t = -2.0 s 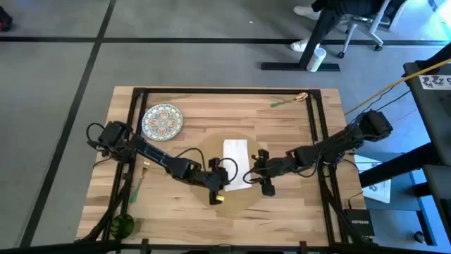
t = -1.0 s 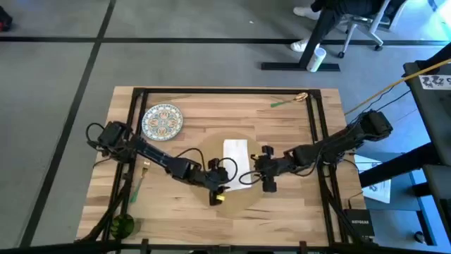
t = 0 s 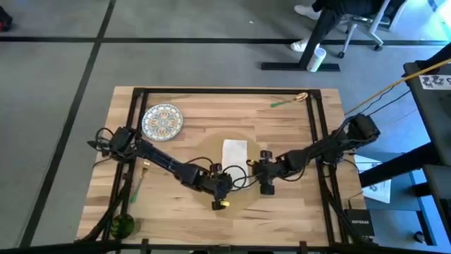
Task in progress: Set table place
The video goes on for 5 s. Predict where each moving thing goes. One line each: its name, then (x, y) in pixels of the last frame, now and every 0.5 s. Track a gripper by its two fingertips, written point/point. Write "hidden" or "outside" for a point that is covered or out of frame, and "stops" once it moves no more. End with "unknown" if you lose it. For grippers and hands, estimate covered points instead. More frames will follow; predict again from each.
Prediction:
white folded napkin: (235, 165) (235, 165) (235, 165) (234, 164) (230, 163) (222, 163) (209, 163) (198, 167) (190, 173) (184, 177) (181, 180)
left gripper: (230, 201)/(229, 183) (229, 201)/(229, 183) (229, 200)/(228, 184) (229, 196)/(229, 185) (226, 191)/(227, 185) (215, 187)/(216, 185) (198, 186)/(200, 183) (188, 192)/(189, 189) (180, 198)/(182, 195) (175, 203)/(176, 200) (174, 206)/(176, 203)

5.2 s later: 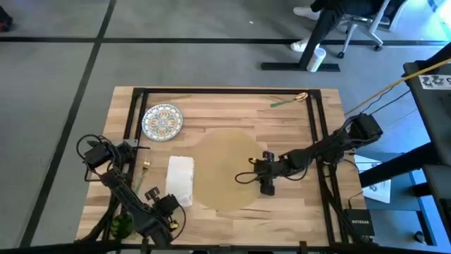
round tan placemat: (227, 169) (227, 169) (227, 169) (226, 169) (226, 169) (226, 169) (226, 169) (229, 171) (233, 174) stops
left gripper: (174, 208)/(176, 205) (173, 214)/(178, 206) (171, 222)/(179, 209) (173, 226)/(181, 211) (174, 226)/(183, 210) (176, 225)/(184, 209) (179, 223)/(186, 207) (179, 223)/(186, 207) (179, 223)/(186, 207) (183, 218)/(190, 202) (196, 198)/(202, 183)
right gripper: (249, 161)/(251, 176) (249, 161)/(251, 176) (249, 161)/(251, 176) (249, 162)/(250, 176) (246, 162)/(248, 177) (246, 160)/(248, 175) (249, 157)/(249, 172) (252, 161)/(253, 175) (256, 166)/(255, 179) (259, 164)/(257, 178) (252, 151)/(250, 166)

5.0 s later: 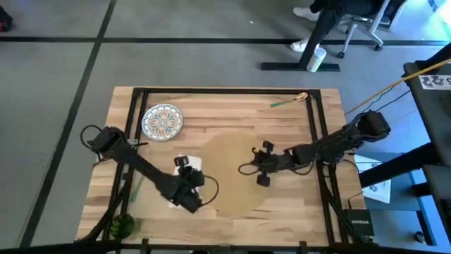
left gripper: (196, 198)/(202, 183) (190, 196)/(197, 181) (187, 195)/(194, 180) (185, 195)/(191, 180) (184, 195)/(190, 181) (185, 196)/(191, 182) (187, 197)/(193, 182) (188, 198)/(194, 184) (183, 202)/(190, 188) stops
right gripper: (252, 151)/(250, 166) (248, 147)/(247, 163) (246, 150)/(246, 166) (246, 152)/(246, 167) (247, 154)/(247, 169) (247, 155)/(247, 170) (246, 155)/(246, 170) stops

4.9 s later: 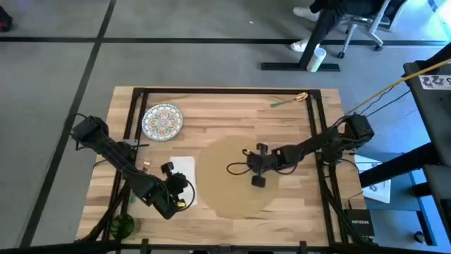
left gripper: (183, 203)/(189, 188) (184, 205)/(190, 190) (184, 205)/(190, 190) (184, 205)/(190, 190) (184, 205)/(190, 191) (184, 207)/(190, 192) (183, 210)/(189, 195) (181, 212)/(187, 199) (181, 214)/(187, 201) stops
right gripper: (243, 152)/(243, 167) (242, 156)/(242, 171) (244, 155)/(244, 170) (245, 154)/(245, 169) (240, 151)/(240, 167) (230, 147)/(230, 164) (214, 145)/(214, 162) (198, 143)/(198, 160) (188, 142)/(189, 159) (189, 144)/(190, 159) (189, 148)/(190, 157)

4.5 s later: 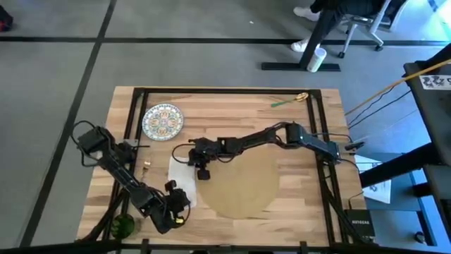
white folded napkin: (182, 182) (183, 180) (183, 173) (183, 173) (183, 174) (183, 174) (183, 174) (183, 174) (183, 174) (183, 168) (183, 168)
left gripper: (181, 214)/(187, 201) (182, 216)/(188, 203) (182, 217)/(188, 203) (183, 210)/(188, 195) (187, 207)/(192, 192) (184, 208)/(189, 194) (182, 210)/(187, 196) (180, 213)/(185, 198) (181, 215)/(187, 200) (175, 214)/(181, 199) (175, 214)/(181, 199)
right gripper: (189, 144)/(190, 159) (189, 148)/(190, 157) (190, 147)/(190, 150) (190, 147)/(190, 150) (190, 147)/(190, 151) (190, 147)/(190, 151) (190, 147)/(190, 151) (190, 147)/(190, 151) (190, 147)/(190, 151) (191, 143)/(191, 146) (191, 143)/(191, 146)

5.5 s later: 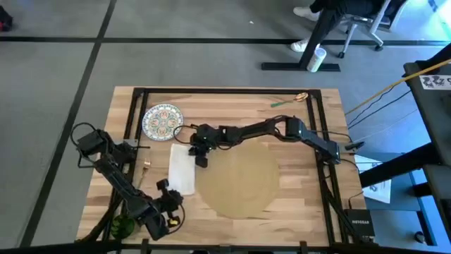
left gripper: (175, 214)/(181, 199) (175, 214)/(181, 199) (175, 214)/(181, 199) (175, 214)/(181, 199) (175, 214)/(182, 199) (175, 214)/(182, 199) (186, 202)/(191, 187) (181, 207)/(187, 192) stops
right gripper: (190, 144)/(190, 147) (189, 145)/(189, 149) (189, 142)/(189, 152) (188, 138)/(188, 157) (187, 138)/(188, 160) (187, 136)/(189, 158) (202, 147)/(205, 164) (202, 143)/(204, 160) (203, 141)/(206, 158) (205, 140)/(207, 157) (207, 139)/(209, 157)

